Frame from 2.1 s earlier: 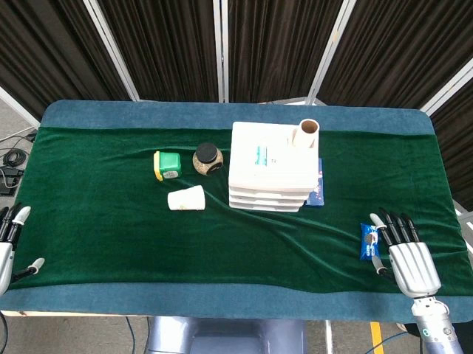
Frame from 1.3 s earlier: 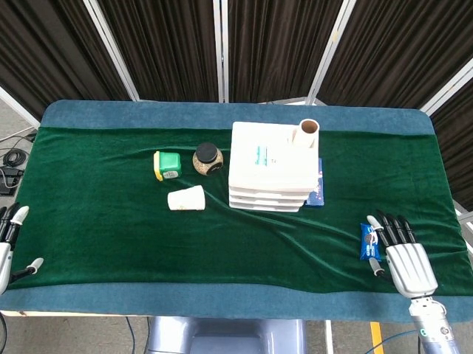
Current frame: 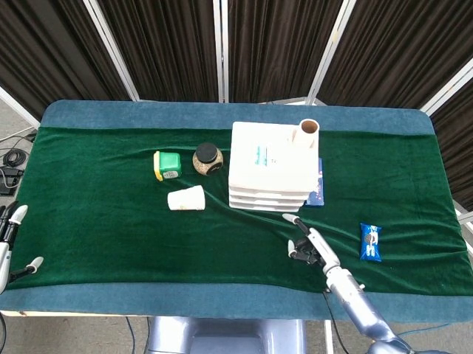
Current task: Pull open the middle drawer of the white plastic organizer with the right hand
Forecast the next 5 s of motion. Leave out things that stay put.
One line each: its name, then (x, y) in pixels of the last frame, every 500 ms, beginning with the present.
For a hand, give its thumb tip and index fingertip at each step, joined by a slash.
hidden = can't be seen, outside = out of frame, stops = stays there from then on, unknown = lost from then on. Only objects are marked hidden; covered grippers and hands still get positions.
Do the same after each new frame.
right robot hand: (290, 241)/(284, 215) (278, 234)/(273, 210) (269, 230)/(264, 208) (263, 225)/(257, 205) (259, 222)/(252, 202) (262, 218)/(254, 202) (265, 220)/(260, 201) (264, 222)/(260, 200) (260, 223)/(256, 201) (258, 227)/(251, 207) (258, 230)/(247, 213)

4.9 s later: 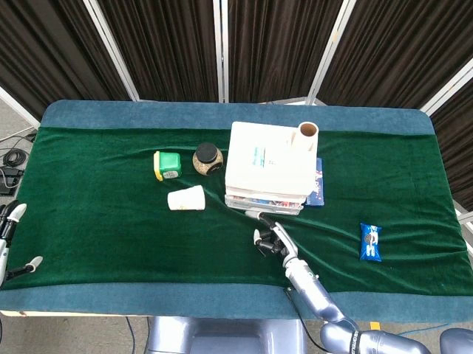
clear drawer with colorful items: (267, 184) (267, 184) (267, 184) (267, 184) (267, 184) (266, 186) (265, 192) (265, 198) (266, 205) (268, 211) (269, 213)
right robot hand: (256, 230)/(246, 213) (265, 230)/(254, 212) (275, 229)/(266, 206) (280, 224)/(270, 206) (282, 221)/(273, 203) (281, 219)/(276, 204) (280, 220)/(277, 210) (281, 225)/(277, 214) (284, 231)/(280, 221) (288, 236)/(284, 227) (291, 237)/(287, 228)

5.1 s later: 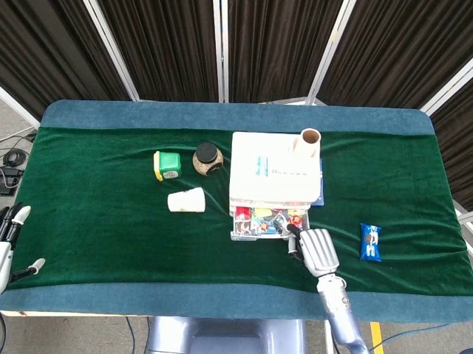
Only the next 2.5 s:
clear drawer with colorful items: (270, 213) (273, 215) (275, 218) (276, 220) stops
right robot hand: (292, 237)/(287, 228) (296, 239)/(292, 229) (299, 241)/(296, 231) (301, 243)/(298, 233) (303, 244)/(300, 234) (305, 245)/(302, 235)

